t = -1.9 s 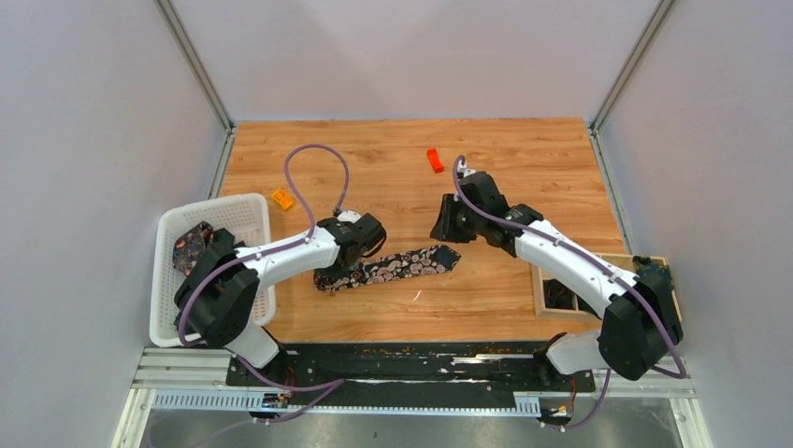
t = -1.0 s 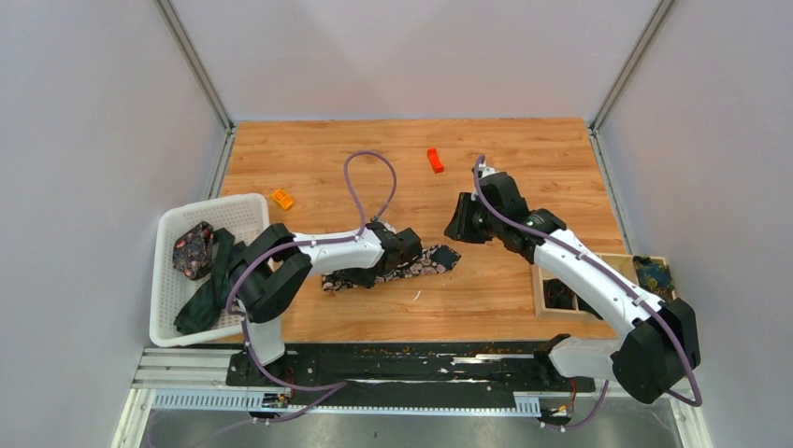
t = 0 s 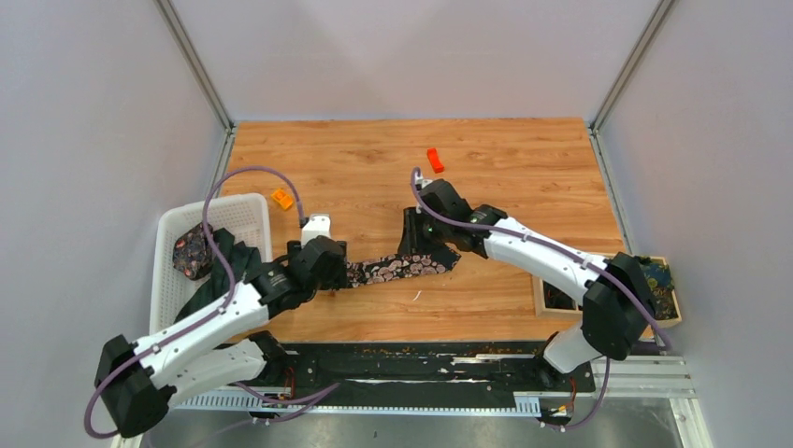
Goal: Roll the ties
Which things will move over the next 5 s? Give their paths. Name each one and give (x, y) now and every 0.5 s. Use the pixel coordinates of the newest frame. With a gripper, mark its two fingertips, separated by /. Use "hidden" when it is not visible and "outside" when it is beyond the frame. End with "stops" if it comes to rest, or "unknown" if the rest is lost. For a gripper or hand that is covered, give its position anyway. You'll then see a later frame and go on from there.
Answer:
robot's left gripper: (312, 269)/(341, 269) (306, 278)/(329, 273) (310, 279)/(330, 273) (315, 278)/(334, 272) (322, 275)/(340, 270) (336, 271)/(345, 269) (334, 273)/(340, 271) (328, 274)/(335, 273) (327, 268)/(335, 268) (330, 267)/(338, 268) (333, 265)/(341, 267)
robot's right gripper: (399, 252)/(408, 251) (353, 269)/(364, 266) (344, 271)/(352, 269) (350, 273)/(356, 271) (353, 270)/(358, 269) (355, 271)/(360, 270) (354, 266)/(359, 265) (351, 268)/(356, 267) (357, 275)/(362, 274) (403, 246)/(408, 246) (424, 238)/(429, 238)

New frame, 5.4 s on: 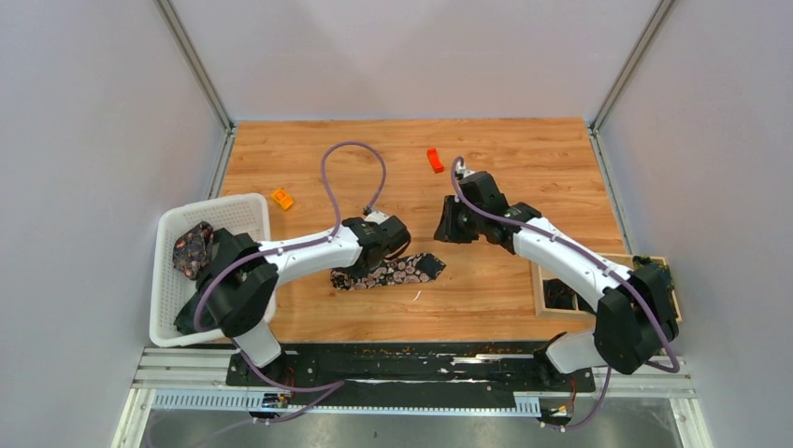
robot's left gripper: (339, 264)/(346, 267) (351, 267)/(357, 272) (359, 268)/(370, 276) (355, 264)/(377, 275) (326, 257)/(358, 267) (311, 265)/(343, 267) (316, 270)/(344, 268) (324, 270)/(350, 267) (335, 273)/(357, 270) (346, 272)/(361, 270) (349, 271)/(359, 270)
robot's right gripper: (436, 236)/(441, 236) (445, 230)/(450, 231) (446, 233)/(452, 234) (443, 234)/(449, 234) (409, 243)/(415, 243) (367, 259)/(379, 257) (361, 265)/(373, 264) (365, 270)/(374, 269) stops

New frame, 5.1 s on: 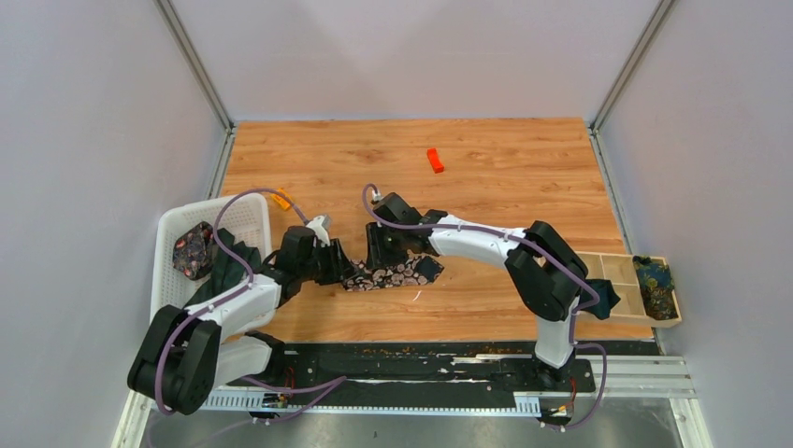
robot's left gripper: (347, 272)/(356, 271) (342, 272)/(350, 271) (339, 272)/(348, 272) (337, 269)/(347, 270) (339, 268)/(349, 270) (343, 266)/(352, 270) (348, 264)/(356, 269) (358, 267)/(365, 273) (364, 270)/(376, 280) (368, 270)/(385, 283) (362, 265)/(384, 276)
robot's right gripper: (368, 267)/(378, 265) (358, 270)/(366, 269) (363, 270)/(372, 268) (393, 255)/(405, 253) (407, 243)/(430, 242) (416, 242)/(444, 242) (427, 237)/(455, 237) (431, 237)/(461, 238) (433, 235)/(462, 236) (432, 235)/(461, 236) (427, 239)/(455, 241)

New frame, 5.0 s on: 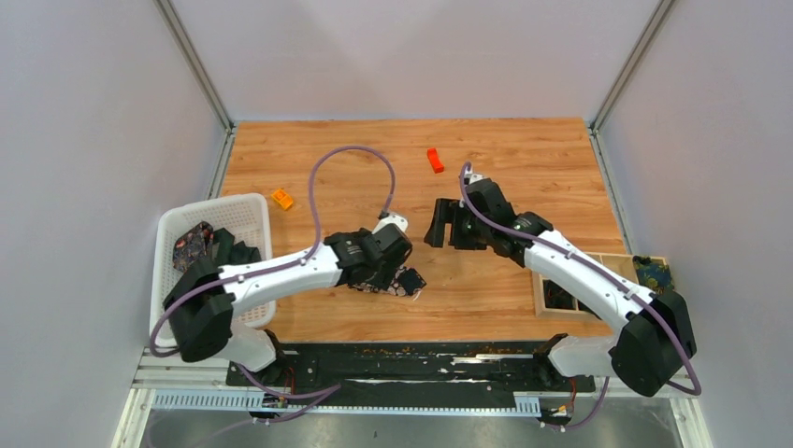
robot's left gripper: (360, 264)/(382, 275) (331, 265)/(354, 269) (329, 267)/(350, 268) (336, 268)/(356, 269) (341, 271)/(361, 272) (348, 272)/(367, 273) (356, 273)/(373, 274) (362, 274)/(372, 274) (355, 277)/(371, 278) stops
robot's right gripper: (426, 240)/(454, 241) (392, 258)/(419, 258) (368, 272)/(388, 271) (373, 274)/(383, 274) (376, 276)/(383, 275) (379, 275)/(385, 274) (383, 276)/(389, 275) (383, 274)/(390, 274) (384, 267)/(391, 267) (378, 274)/(387, 274) (375, 275)/(383, 275)

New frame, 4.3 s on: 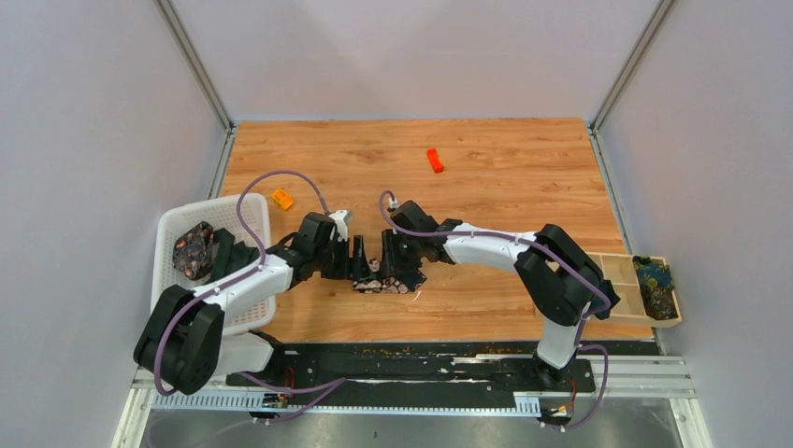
dark floral tie: (389, 277) (388, 277) (386, 277) (385, 277) (385, 278) (384, 278) (382, 276) (373, 272) (364, 270) stops
robot's left gripper: (349, 273)/(371, 274) (350, 273)/(372, 273) (351, 273)/(372, 272) (352, 268)/(374, 267) (356, 269)/(374, 267) (359, 268)/(373, 267) (358, 263)/(371, 265) (348, 255)/(362, 260) (344, 250)/(355, 257) (352, 250)/(364, 262) (359, 256)/(373, 269)
robot's right gripper: (380, 273)/(389, 273) (375, 274)/(383, 274) (375, 276)/(385, 276) (374, 275)/(383, 275) (377, 269)/(387, 269) (385, 267)/(395, 267) (395, 260)/(405, 260) (415, 254)/(425, 255) (426, 253)/(437, 254) (438, 258)/(448, 259) (443, 255)/(453, 256)

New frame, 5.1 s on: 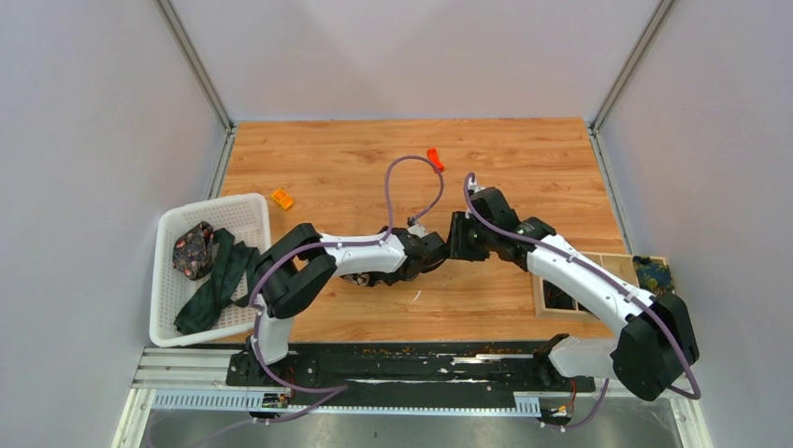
robot's left gripper: (360, 255)/(375, 270) (369, 256)/(393, 272) (333, 259)/(359, 266) (334, 290)/(345, 290) (348, 289)/(356, 288) (349, 287)/(356, 286) (351, 285)/(358, 284) (338, 292)/(354, 291) (334, 263)/(364, 266) (340, 264)/(368, 267) (357, 271)/(378, 272)
robot's right gripper: (443, 254)/(454, 255) (443, 246)/(454, 247) (418, 232)/(426, 232) (383, 233)/(385, 233) (371, 244)/(372, 244) (372, 263)/(373, 263) (370, 263)/(371, 263) (377, 251)/(378, 251) (394, 240)/(398, 239) (414, 250)/(422, 248) (419, 249)/(427, 247)

